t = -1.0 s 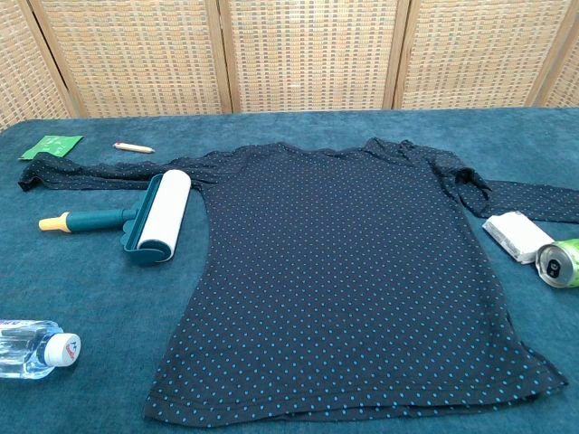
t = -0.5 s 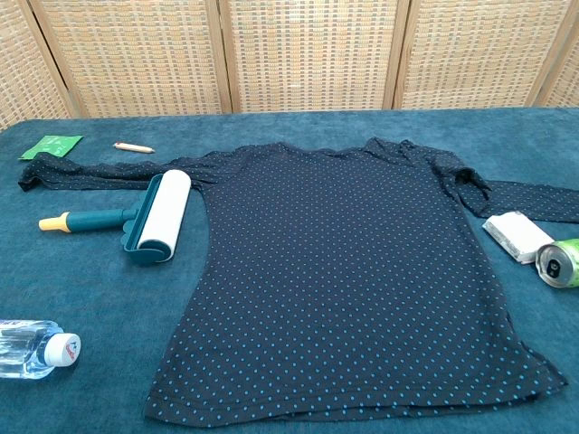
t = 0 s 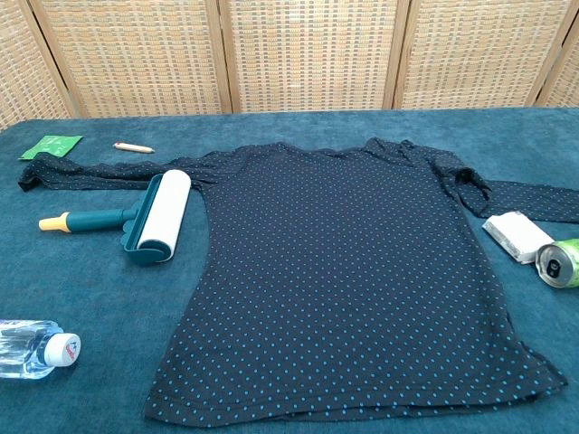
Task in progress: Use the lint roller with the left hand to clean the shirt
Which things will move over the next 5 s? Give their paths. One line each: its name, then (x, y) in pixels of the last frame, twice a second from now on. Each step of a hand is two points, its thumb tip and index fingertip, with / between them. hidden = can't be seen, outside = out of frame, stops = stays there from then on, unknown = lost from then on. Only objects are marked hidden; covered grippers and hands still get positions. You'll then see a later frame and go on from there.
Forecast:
teal lint roller with orange tip: (138, 218) (138, 218) (138, 218) (138, 218) (138, 218) (138, 218) (139, 215) (151, 199) (173, 178) (204, 188) (219, 204)
left robot hand: outside outside (41, 162)/(50, 138) (66, 199)/(71, 173) (71, 214)/(75, 186) (83, 232)/(91, 205) (91, 228)/(96, 205) (100, 205)/(106, 184) (120, 178)/(127, 156) (153, 184)/(160, 163) (169, 196)/(178, 176)

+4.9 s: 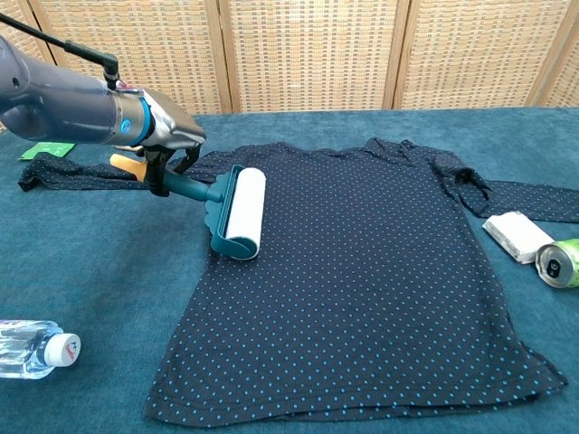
teal lint roller with orange tip: (217, 203) (227, 209) (265, 214) (287, 220) (257, 218) (198, 217) (227, 217) (284, 222) (261, 217) (207, 202) (154, 203)
left robot hand: (167, 194)/(176, 174) (176, 204)/(185, 184) (213, 210)/(222, 188) (233, 218)/(243, 196) (204, 215)/(214, 194) (146, 213)/(157, 192) (174, 215)/(185, 194) (227, 221)/(238, 198) (206, 216)/(217, 193) (154, 201)/(163, 179) (94, 199)/(126, 160)

